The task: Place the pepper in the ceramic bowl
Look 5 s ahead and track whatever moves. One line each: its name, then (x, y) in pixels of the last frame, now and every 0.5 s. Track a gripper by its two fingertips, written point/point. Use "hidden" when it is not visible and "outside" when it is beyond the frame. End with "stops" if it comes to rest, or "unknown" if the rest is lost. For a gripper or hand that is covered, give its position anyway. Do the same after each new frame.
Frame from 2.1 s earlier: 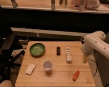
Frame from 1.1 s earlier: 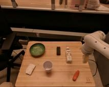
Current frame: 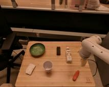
robot's right gripper: (82, 66)/(78, 54) (81, 68)/(76, 56) (80, 70)/(75, 58) (80, 73)/(74, 61) (80, 75)/(74, 63) (80, 77)/(74, 65) (80, 79)/(74, 67) (80, 80)/(74, 68) (81, 81)/(74, 69) (79, 79)/(75, 71) (78, 75)/(77, 73)

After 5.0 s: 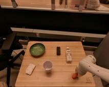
red-orange pepper: (76, 75) (77, 70) (76, 66) (75, 62) (73, 59) (70, 57) (67, 55) (63, 53) (59, 52) (57, 51) (56, 50)
robot's right gripper: (78, 75)/(77, 73) (77, 70)/(77, 70) (77, 65)/(77, 65) (76, 62)/(75, 61) (75, 59)/(74, 58) (72, 57)/(72, 57) (68, 55)/(67, 54) (64, 53)/(63, 52) (61, 51)/(60, 51) (58, 50)/(58, 50) (58, 51)/(55, 49)

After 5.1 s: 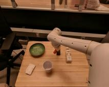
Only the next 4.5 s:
red-orange pepper: (56, 50) (54, 50) (50, 49) (47, 48) (45, 48) (43, 48) (43, 48) (43, 48) (43, 48) (43, 49)
robot's right gripper: (59, 51)/(55, 48) (56, 50)/(54, 48) (51, 48)/(51, 48) (47, 47)/(46, 47) (46, 47)/(45, 46) (45, 47)/(44, 46) (44, 47)/(42, 46) (47, 49)/(40, 45) (47, 49)/(40, 44) (48, 49)/(39, 44)

